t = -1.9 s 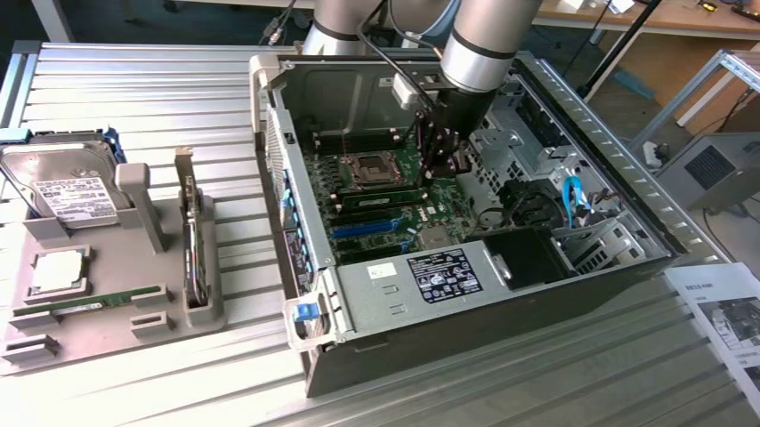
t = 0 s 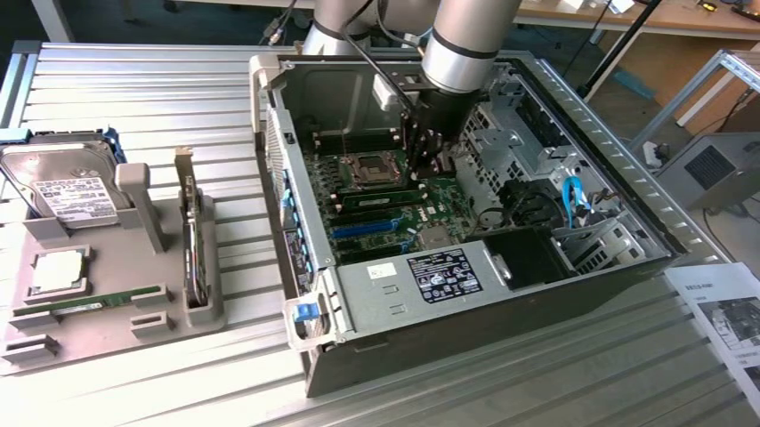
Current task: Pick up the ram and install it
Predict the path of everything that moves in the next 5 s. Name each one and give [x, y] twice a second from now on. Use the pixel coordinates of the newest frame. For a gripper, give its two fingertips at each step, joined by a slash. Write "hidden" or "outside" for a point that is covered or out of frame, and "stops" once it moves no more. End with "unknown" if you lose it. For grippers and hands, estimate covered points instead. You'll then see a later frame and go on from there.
gripper: [411, 185]/[411, 186] [406, 186]/[406, 187] [400, 187]/[401, 188] [396, 188]/[396, 189] [393, 189]/[393, 189] stops

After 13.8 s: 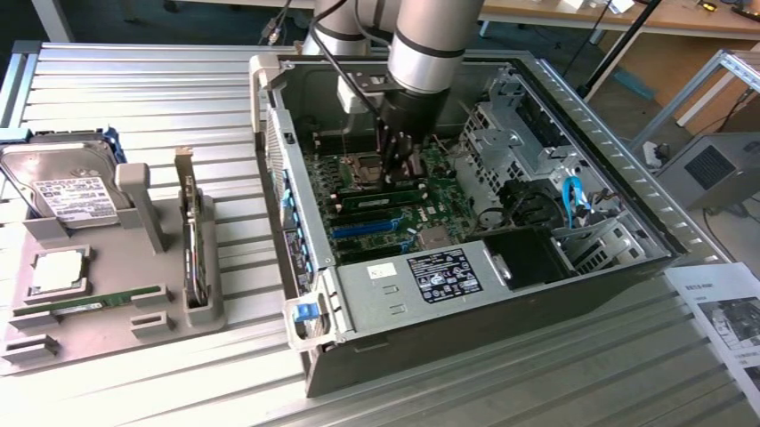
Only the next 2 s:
gripper: [388, 189]/[388, 189] [383, 189]/[383, 190] [377, 190]/[377, 191] [371, 191]/[372, 192] [367, 192]/[367, 192]

